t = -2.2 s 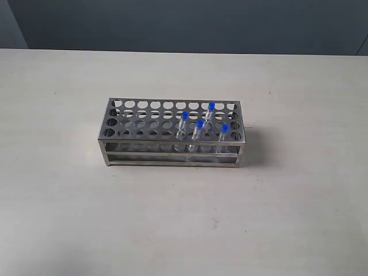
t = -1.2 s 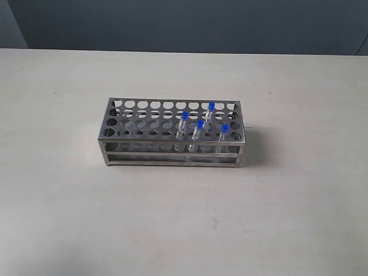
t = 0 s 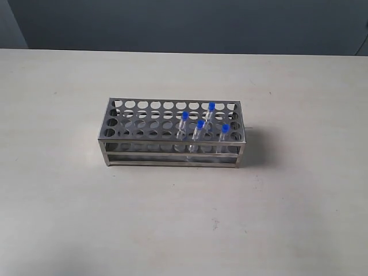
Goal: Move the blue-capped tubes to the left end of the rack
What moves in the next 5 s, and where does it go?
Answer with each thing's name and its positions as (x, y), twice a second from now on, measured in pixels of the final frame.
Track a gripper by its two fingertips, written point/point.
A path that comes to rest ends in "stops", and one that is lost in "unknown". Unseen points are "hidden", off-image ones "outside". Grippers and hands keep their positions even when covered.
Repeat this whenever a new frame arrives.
blue-capped clear tube: (221, 142) (221, 142) (221, 142) (222, 141) (222, 104) (177, 77) (102, 74) (108, 88) (113, 96) (116, 103) (117, 108)
robot's right gripper: outside (253, 111)/(253, 111) (222, 136)/(241, 124) (208, 132)/(226, 121) (218, 100)/(226, 96) (159, 21)/(167, 15) (88, 61)/(94, 55) (92, 72)/(98, 67) (101, 73)/(107, 68) (108, 99)/(113, 94) (111, 77)/(128, 65)

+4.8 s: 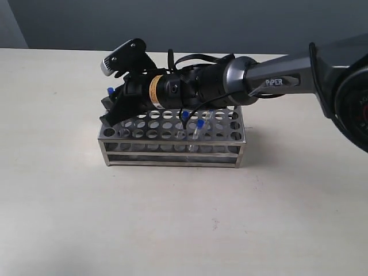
blue-capped clear tube: (207, 121) (207, 121) (207, 121) (207, 121) (207, 121) (207, 121) (207, 121) (207, 121) (207, 118) (207, 109) (208, 99)
robot's right gripper: (104, 103)/(118, 91) (118, 8)/outside (197, 62)/(216, 53) (209, 87)/(226, 80) (202, 97)/(219, 90) (204, 85)/(222, 77) (200, 98)/(217, 90) (202, 116)/(217, 107) (204, 116)/(212, 111) (207, 111)/(213, 108) (207, 93)/(212, 89)

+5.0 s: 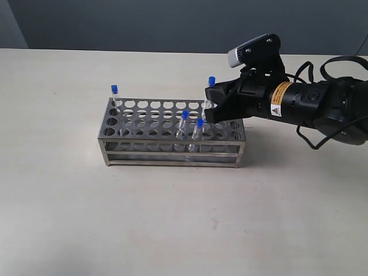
blue-capped clear tube: (208, 99) (204, 81) (157, 67) (124, 83) (120, 117) stops
blue-capped clear tube: (194, 140) (194, 140) (194, 140) (194, 140) (194, 140) (194, 140) (194, 140) (194, 140) (194, 140) (194, 140) (198, 124)
robot's right gripper: (207, 93)/(212, 89) (207, 73)/(213, 69) (172, 45)/(178, 41) (108, 81)/(113, 76) (113, 104)/(118, 100) (109, 104)/(123, 93) (137, 48)/(154, 37) (192, 103)/(208, 94) (190, 127)/(209, 114) (190, 133)/(208, 122) (196, 119)/(202, 115)

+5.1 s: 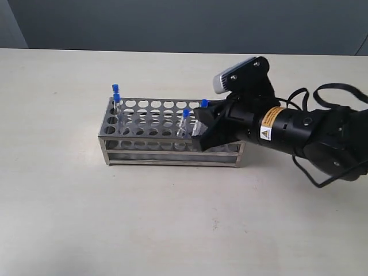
blue-capped clear tube: (199, 121) (168, 116) (138, 110) (108, 105) (111, 116) (115, 127) stops
robot's right gripper: (198, 110)/(204, 105) (136, 60)/(143, 55) (99, 92)/(106, 87) (97, 94)/(104, 89) (107, 116)/(113, 110) (106, 102)/(119, 91) (152, 60)/(167, 51) (178, 109)/(192, 100) (177, 125)/(200, 113) (178, 122)/(192, 114) (180, 120)/(186, 116)

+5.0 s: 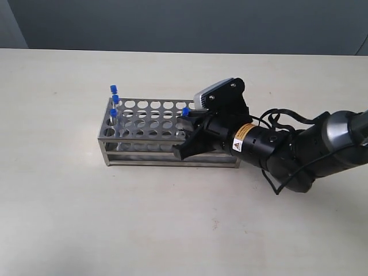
blue-capped clear tube: (183, 128) (144, 88) (120, 90) (99, 103) (110, 133) (112, 137) stops
robot's right gripper: (180, 120)/(186, 116) (146, 75)/(153, 70) (98, 97)/(105, 91) (90, 94)/(97, 88) (102, 125)/(109, 120) (99, 122)/(116, 109) outside outside outside outside outside

